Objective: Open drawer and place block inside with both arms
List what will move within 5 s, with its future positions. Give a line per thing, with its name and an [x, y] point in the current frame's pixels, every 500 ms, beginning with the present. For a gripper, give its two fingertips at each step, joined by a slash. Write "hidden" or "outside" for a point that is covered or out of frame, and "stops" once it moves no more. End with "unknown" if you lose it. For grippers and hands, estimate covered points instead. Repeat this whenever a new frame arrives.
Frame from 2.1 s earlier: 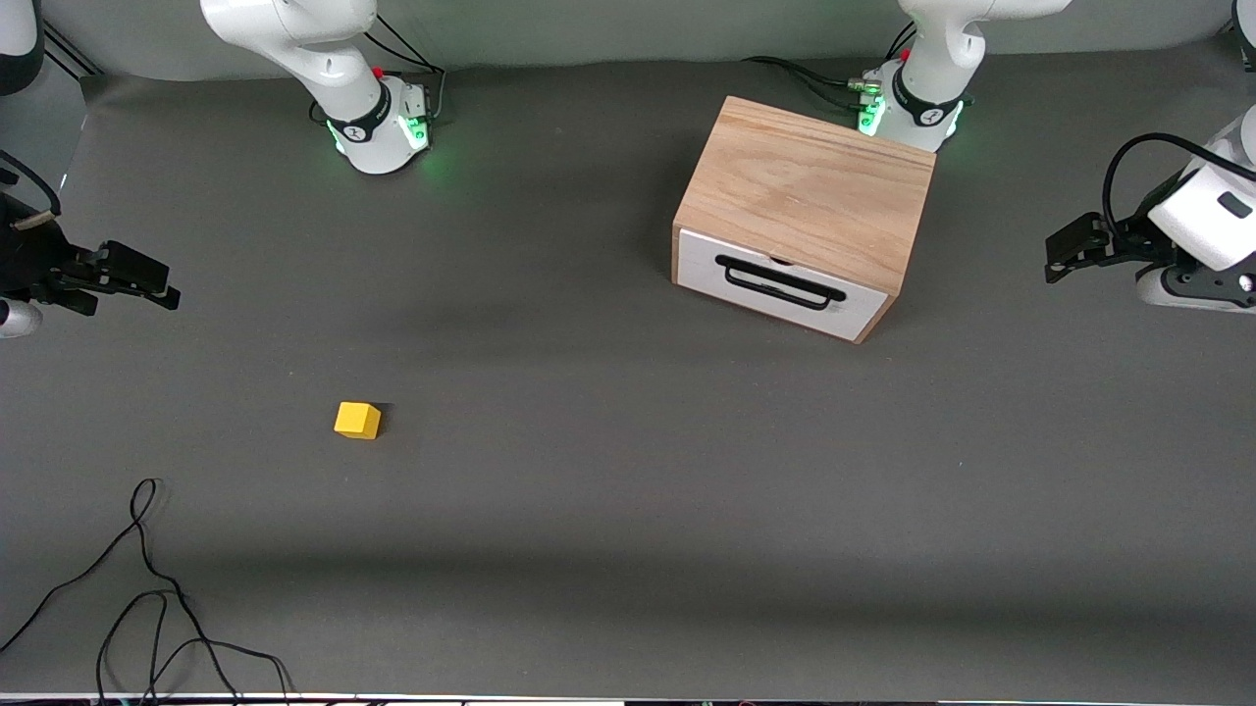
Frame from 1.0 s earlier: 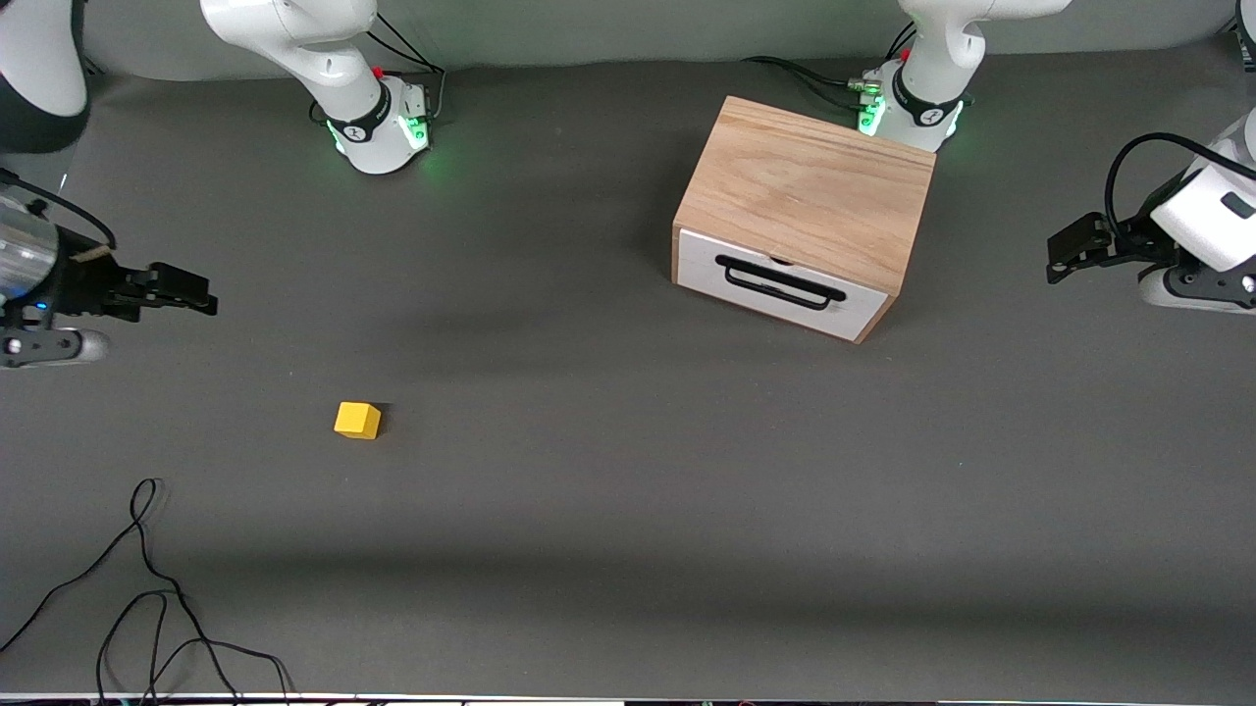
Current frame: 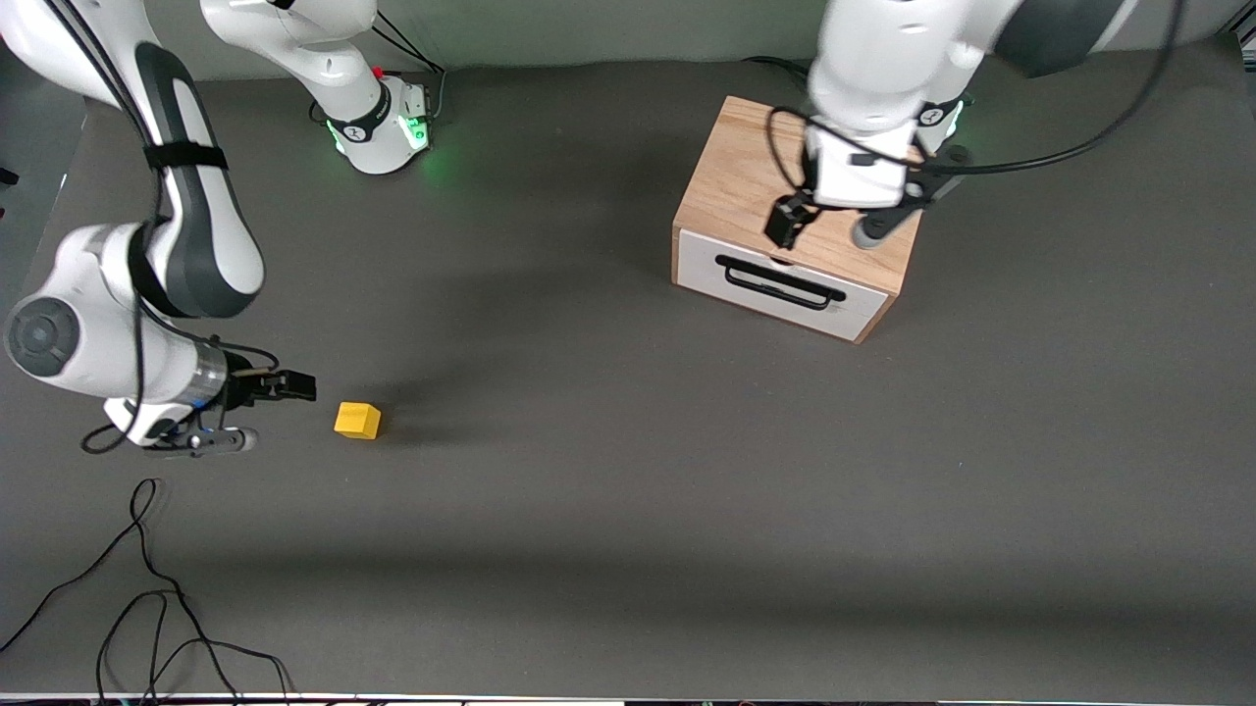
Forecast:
yellow block: [357, 420] [357, 420] [357, 420] [354, 421] [349, 423] [311, 407] [241, 366] [182, 323] stops
robot's left gripper: [790, 244]/[846, 200] [770, 273]/[809, 217] [772, 313]/[804, 256] [763, 351]/[789, 296] [755, 348]/[777, 296] [757, 340]/[779, 288] [758, 339]/[779, 287] [756, 350]/[776, 298] [750, 365]/[770, 313] [743, 391]/[763, 339] [753, 382]/[773, 328]
robot's right gripper: [252, 398]/[309, 393] [290, 417]/[342, 414] [321, 417]/[370, 416] [332, 423]/[373, 423] [343, 427]/[371, 426] [310, 414]/[341, 412] [229, 370]/[264, 367] [170, 325]/[210, 321] stops

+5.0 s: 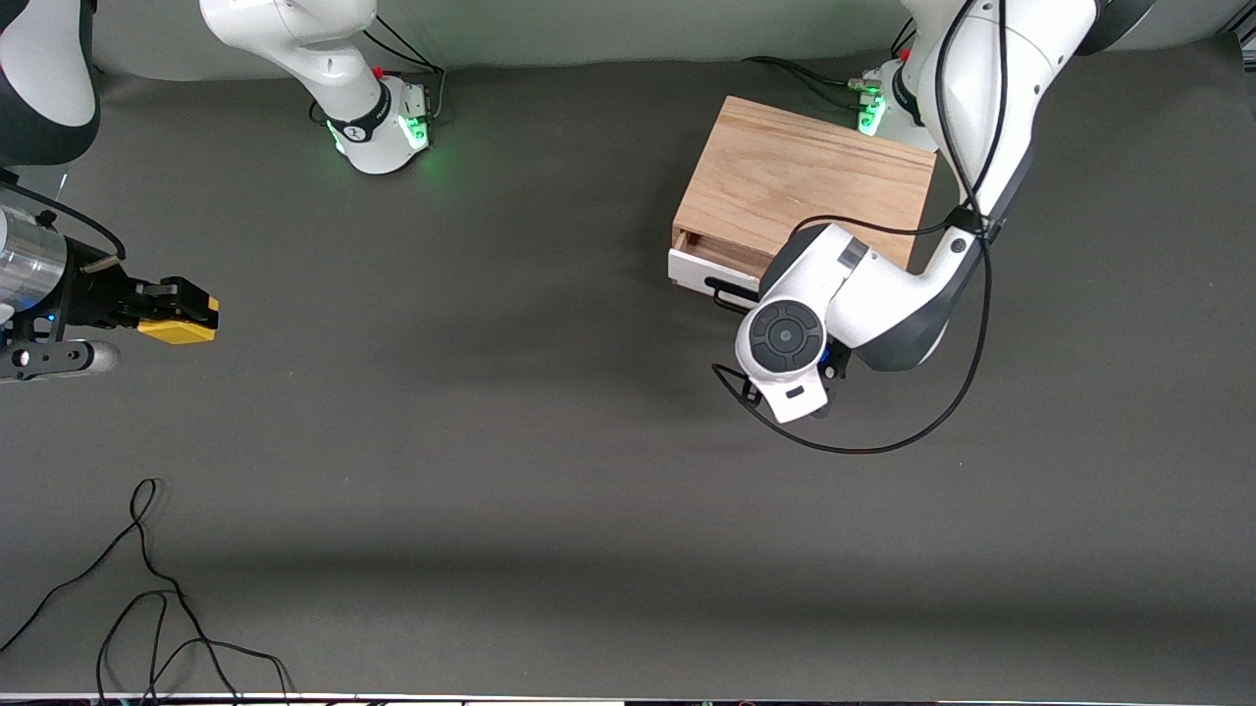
yellow block: [179, 320] [179, 320] [179, 320] [179, 320] [179, 320] [179, 320] [179, 320] [179, 320] [179, 320] [184, 320] [205, 320]
white-fronted wooden drawer with black handle: [783, 267] [783, 267] [783, 267] [782, 269] [782, 271] [779, 278] [773, 290] [767, 303] stops
robot's left gripper: [752, 384]/[771, 330] [754, 372]/[772, 319] [750, 362]/[764, 309] [751, 361]/[765, 307] [749, 369]/[763, 315] [746, 379]/[760, 325] [738, 395]/[752, 342] [726, 421]/[742, 367] [734, 422]/[749, 365] [781, 377]/[813, 316] [967, 317]/[1025, 267]

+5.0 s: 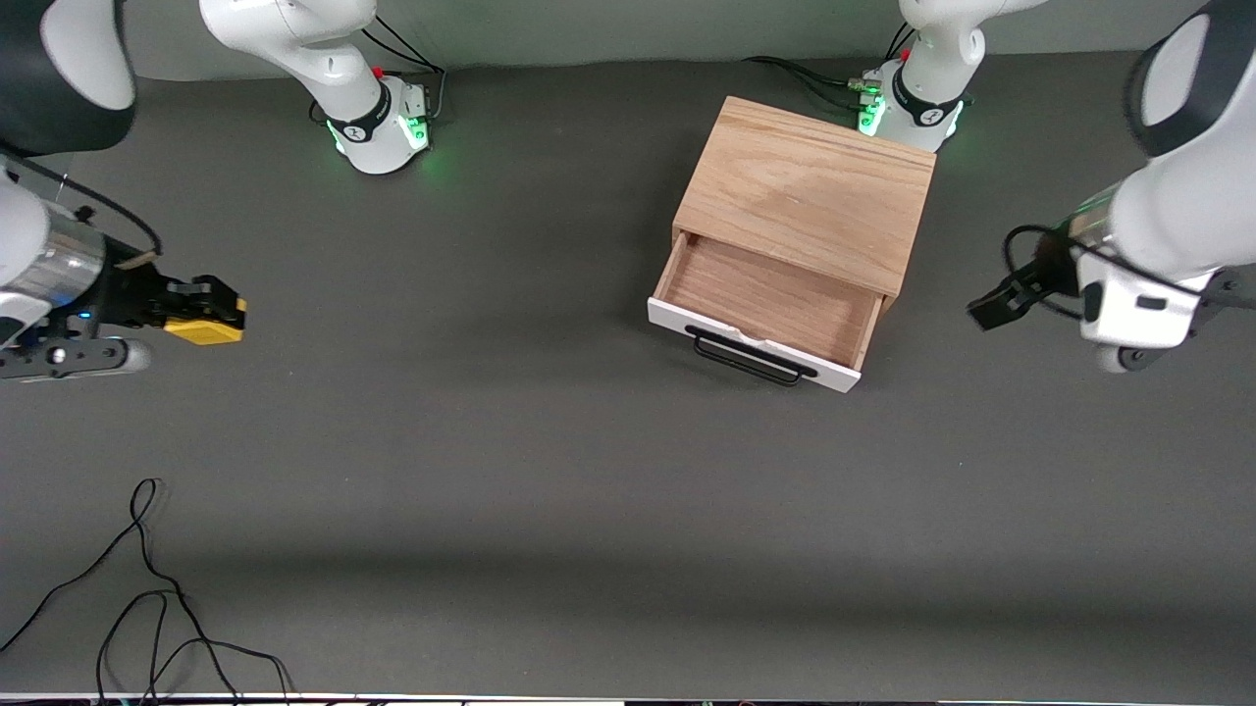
yellow block: [206, 320] [343, 334] [503, 343] [601, 335] [654, 318] [706, 301] stops
robot's left gripper: [973, 313]/[1033, 264] [1068, 271]/[1143, 244] [1089, 264]/[1175, 252] [1070, 272]/[1159, 271] [1066, 284]/[1152, 283] [1062, 285]/[1148, 284] stops
robot's right gripper: [196, 325]/[237, 321] [316, 333]/[358, 335] [496, 347]/[534, 356] [599, 319]/[636, 327] [672, 299]/[706, 309] [689, 295]/[720, 306] [694, 293]/[723, 305] [695, 293]/[724, 305] [689, 293]/[729, 309] [681, 295]/[732, 315] [602, 275]/[664, 298]

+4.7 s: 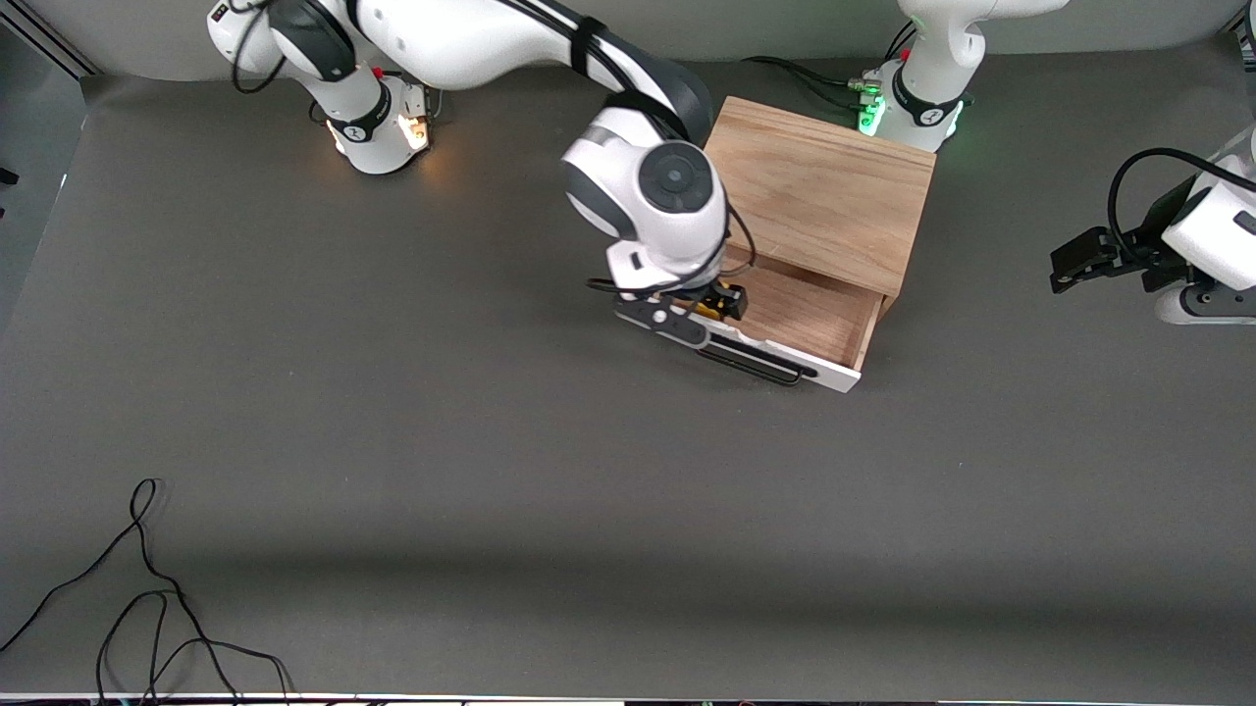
robot's right gripper: [664, 292]/[718, 314] [550, 266]/[616, 288] [328, 273]/[405, 289] [116, 304]/[201, 307] [58, 322]/[139, 322] [75, 324]/[156, 321] [71, 326]/[150, 323] [63, 328]/[133, 323] [64, 322]/[136, 316] [79, 306]/[153, 300] [91, 301]/[168, 295]

